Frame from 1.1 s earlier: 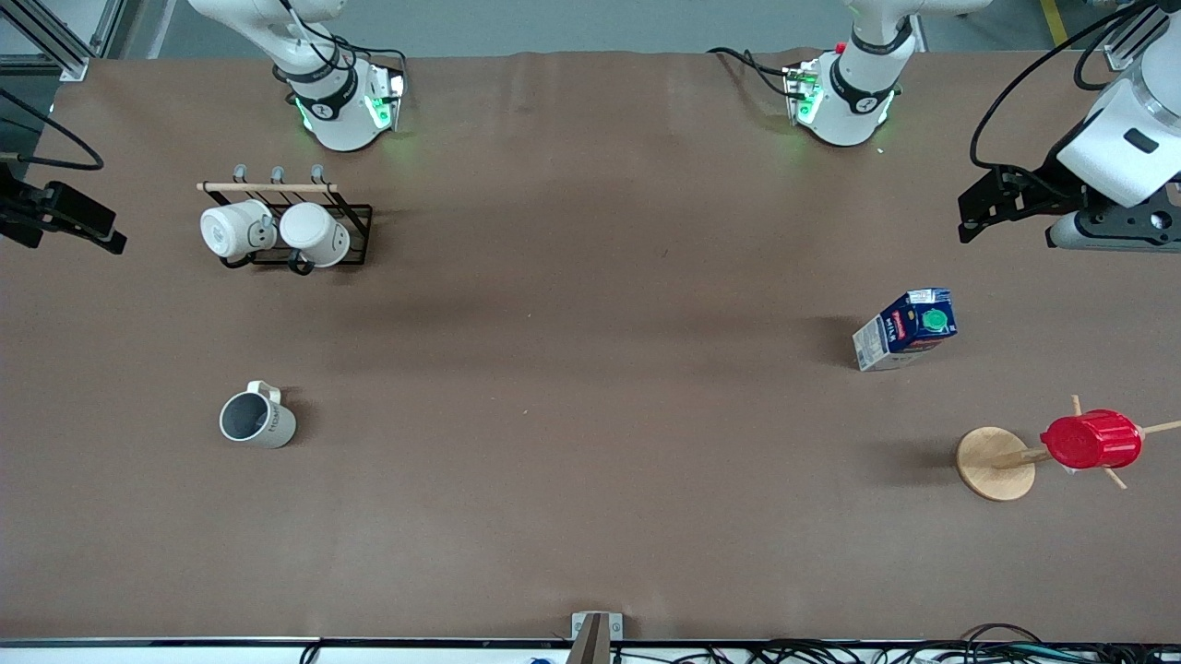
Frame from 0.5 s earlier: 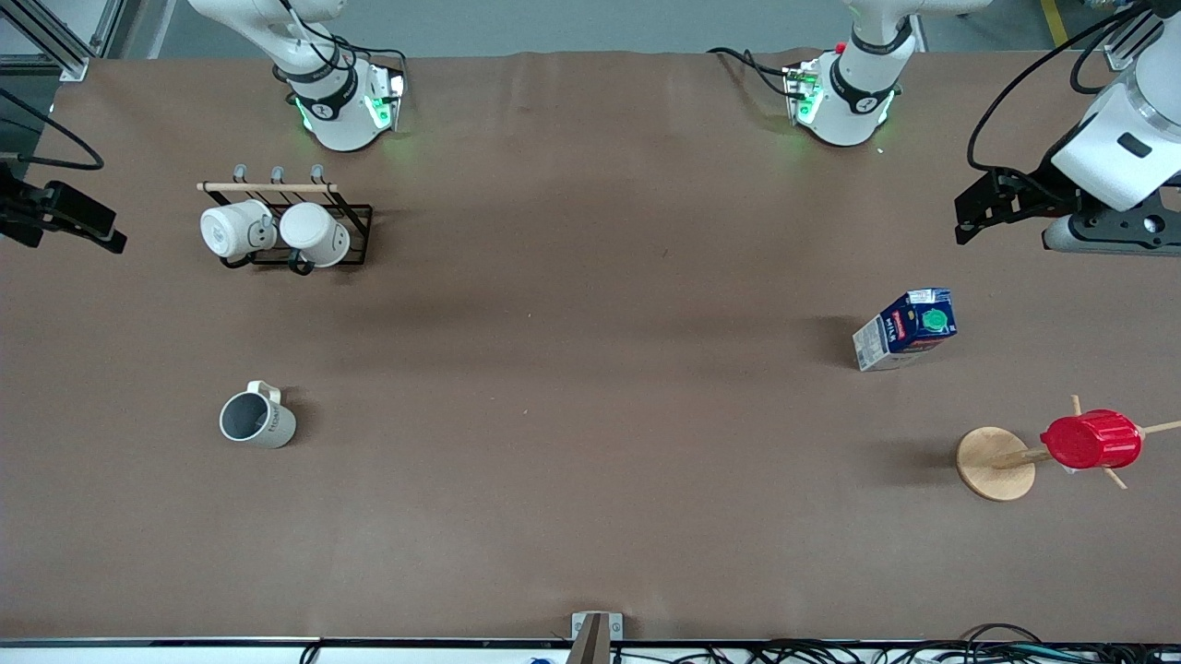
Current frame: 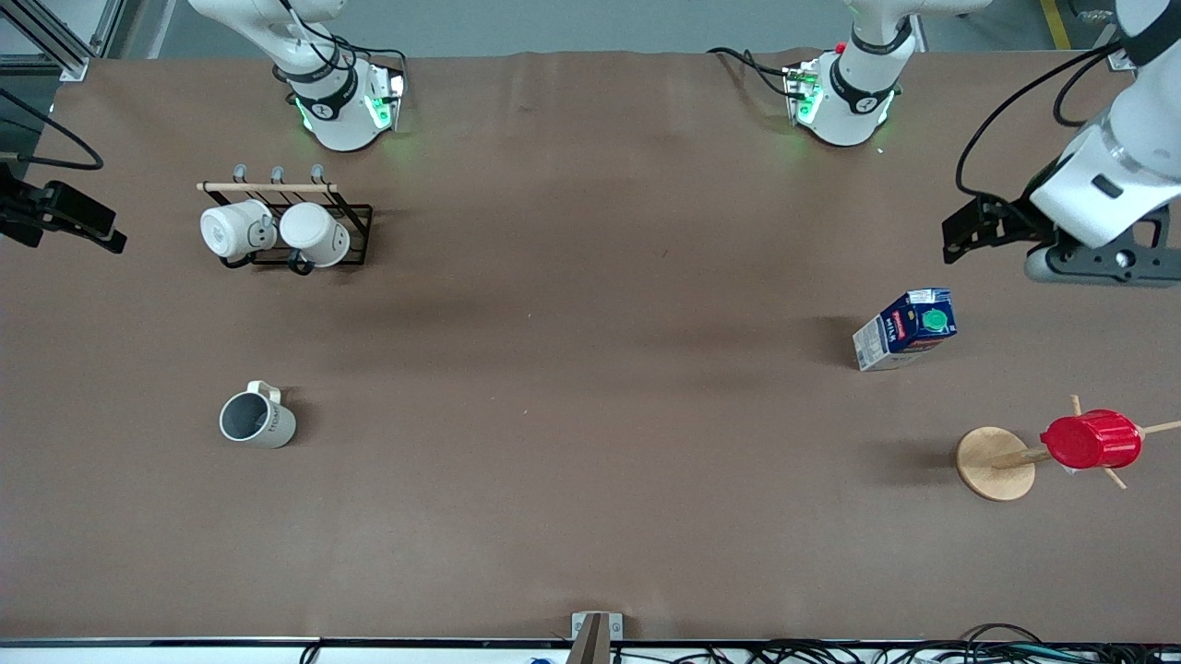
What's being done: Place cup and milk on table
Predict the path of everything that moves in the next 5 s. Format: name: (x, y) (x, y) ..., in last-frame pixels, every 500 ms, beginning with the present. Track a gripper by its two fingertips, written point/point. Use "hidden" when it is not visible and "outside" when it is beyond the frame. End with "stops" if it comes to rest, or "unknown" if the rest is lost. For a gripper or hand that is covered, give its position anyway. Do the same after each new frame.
grey mug: (257, 417) (257, 417) (257, 417) (257, 417) (257, 417) (264, 413) (318, 402) (456, 380) (572, 353) (601, 343) (607, 343)
blue and white milk carton: (904, 330) (904, 330) (904, 330) (904, 330) (904, 330) (906, 330) (911, 333) (908, 340) (873, 343) (785, 340) (718, 336)
robot's left gripper: (949, 260)/(1027, 264) (919, 316)/(988, 318) (906, 330)/(967, 331) (901, 327)/(959, 328) (906, 325)/(963, 325) (901, 323)/(956, 323) (913, 325)/(944, 324) (919, 333)/(950, 334) (887, 332)/(920, 336) (783, 319)/(815, 322) (703, 317)/(733, 317)
robot's right gripper: (42, 240)/(119, 245) (77, 317)/(145, 323) (154, 390)/(212, 392) (189, 420)/(242, 419) (214, 420)/(249, 418) (229, 422)/(231, 422) (282, 407)/(284, 407) (442, 379)/(444, 380) (558, 349)/(560, 349) (582, 342)/(584, 342) (576, 345)/(600, 348)

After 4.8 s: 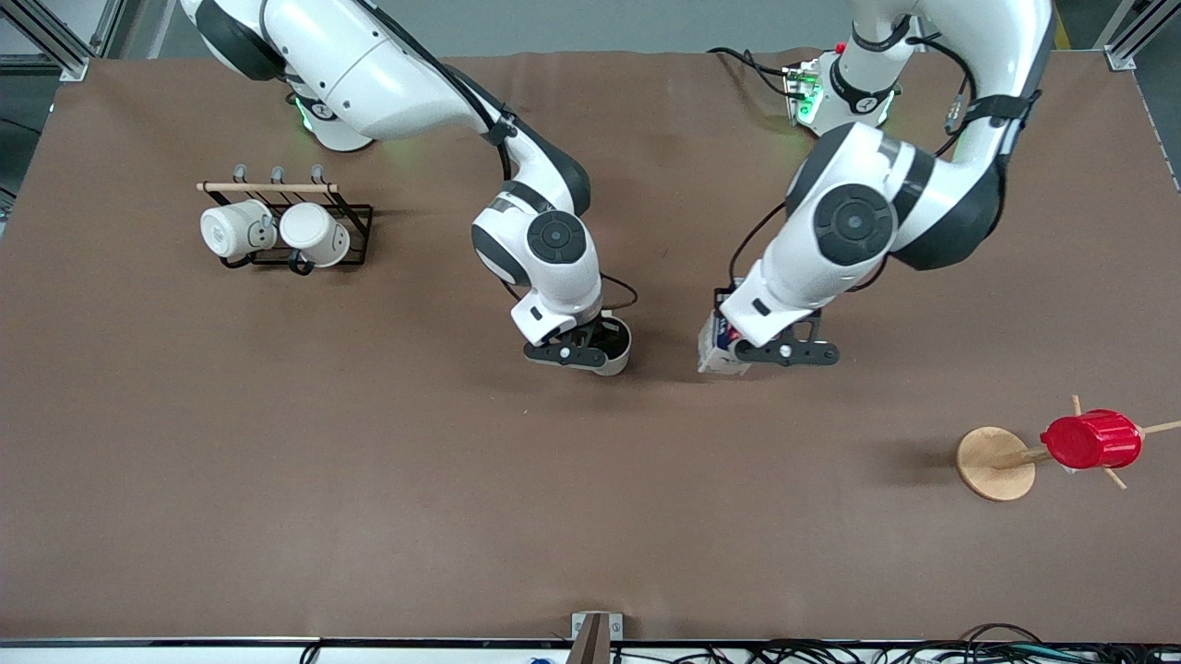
blue and white milk carton: (731, 336) (699, 336) (667, 336) stops
robot's left gripper: (734, 317)/(765, 318) (680, 319)/(710, 319) (661, 328)/(690, 327) (659, 328)/(688, 327) (660, 326)/(689, 326) (647, 326)/(702, 327) (679, 321)/(741, 320) (769, 308)/(837, 307) (821, 298)/(894, 300) (916, 275)/(994, 283) (946, 259)/(1026, 268)
robot's right gripper: (582, 343)/(589, 344) (528, 345)/(575, 355) (268, 347)/(330, 374) (68, 289)/(141, 309) (36, 253)/(114, 265) stops

